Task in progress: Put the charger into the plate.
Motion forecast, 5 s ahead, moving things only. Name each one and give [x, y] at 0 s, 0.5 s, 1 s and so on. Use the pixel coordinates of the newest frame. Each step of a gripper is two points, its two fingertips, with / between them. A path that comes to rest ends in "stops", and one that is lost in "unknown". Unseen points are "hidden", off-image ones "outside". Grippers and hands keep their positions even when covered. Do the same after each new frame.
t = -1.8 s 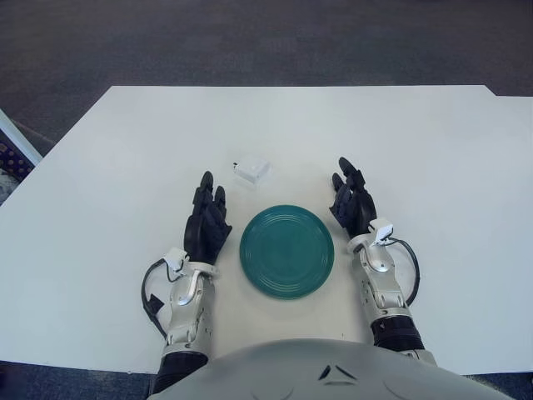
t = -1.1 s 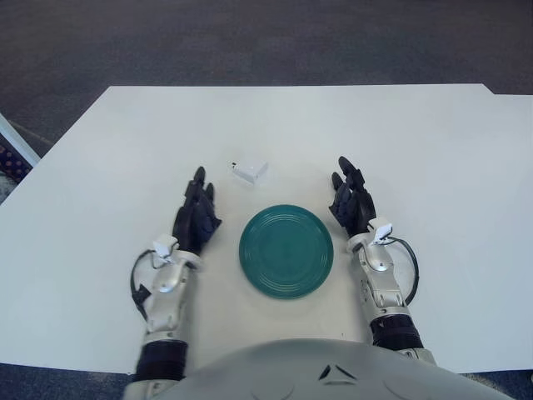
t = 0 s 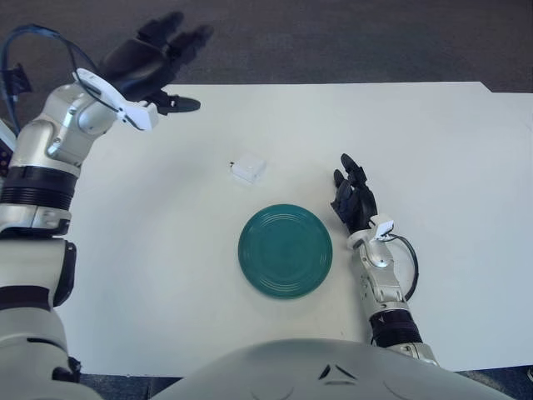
left gripper: [199, 105]/[210, 30] [210, 138]/[229, 76] [220, 172]/[249, 122] [231, 205]/[268, 168] [237, 200]/[270, 163] [241, 192]/[269, 153] [244, 186]/[268, 147] [249, 182]/[268, 143] [249, 185]/[267, 145] [247, 189]/[265, 150] [245, 192]/[261, 152]
right gripper: [346, 183]/[343, 155] [348, 183]/[346, 155] [350, 183]/[349, 155] [352, 183]/[352, 155] [352, 183]/[352, 154] [350, 184]/[351, 154] [347, 186]/[350, 154] [344, 186]/[347, 153] [341, 187]/[343, 153] [337, 188]/[339, 153] [336, 189]/[336, 154]

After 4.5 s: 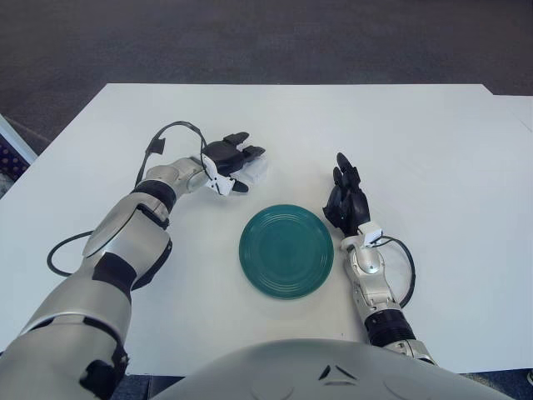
white charger: [251, 170] [251, 170] [253, 170] [255, 170] [256, 173] [258, 172] [258, 171] [259, 169] [259, 168] [268, 124] [275, 130]
left gripper: [247, 189]/[265, 150] [245, 192]/[261, 152] [248, 192]/[264, 152] [252, 190]/[266, 152] [255, 190]/[266, 158] [258, 188]/[268, 157] [259, 186]/[269, 156] [260, 185]/[270, 154] [261, 184]/[271, 153] [268, 145]/[281, 108] [271, 153]/[292, 114]

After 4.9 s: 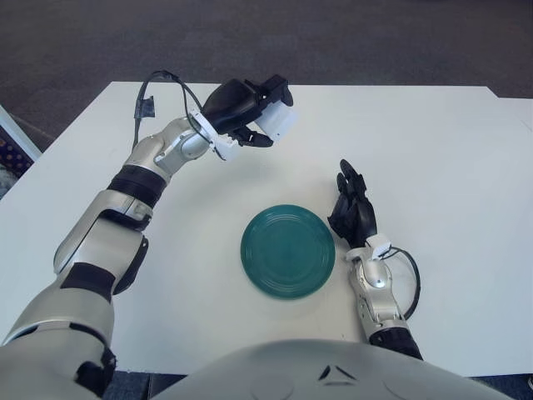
white charger: [275, 119] [276, 173] [276, 227] [273, 255] [272, 255] [274, 253] [277, 252] [279, 250] stops
left gripper: [272, 143]/[291, 103] [266, 194]/[295, 159] [260, 245]/[298, 215] [256, 270]/[297, 245] [254, 269]/[296, 249] [254, 266]/[298, 249] [257, 266]/[299, 247] [259, 268]/[307, 243] [258, 272]/[315, 242] [253, 275]/[316, 242] [254, 258]/[315, 220]
right gripper: [342, 198]/[343, 160] [343, 198]/[344, 161] [344, 198]/[345, 162] [345, 198]/[346, 162] [345, 197]/[346, 161] [344, 194]/[344, 159] [343, 190]/[343, 156] [343, 187]/[342, 155] [342, 186]/[341, 153] stops

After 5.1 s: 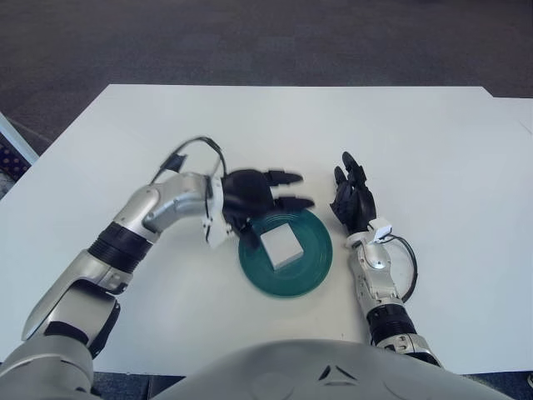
left gripper: [256, 247]/[314, 203] [264, 150]/[281, 80] [245, 169]/[254, 112] [227, 188]/[228, 145] [219, 198]/[214, 162] [222, 189]/[213, 153] [224, 186]/[217, 146] [227, 188]/[229, 147] [229, 190]/[238, 150] [227, 188]/[235, 154] [223, 187]/[229, 157]
right gripper: [345, 182]/[345, 152] [345, 182]/[346, 152] [343, 183]/[342, 152] [341, 184]/[339, 153] [340, 185]/[337, 154] [340, 186]/[336, 155] [340, 186]/[336, 155] [344, 190]/[338, 157] [350, 194]/[344, 159] [356, 191]/[350, 158] [361, 188]/[352, 158]

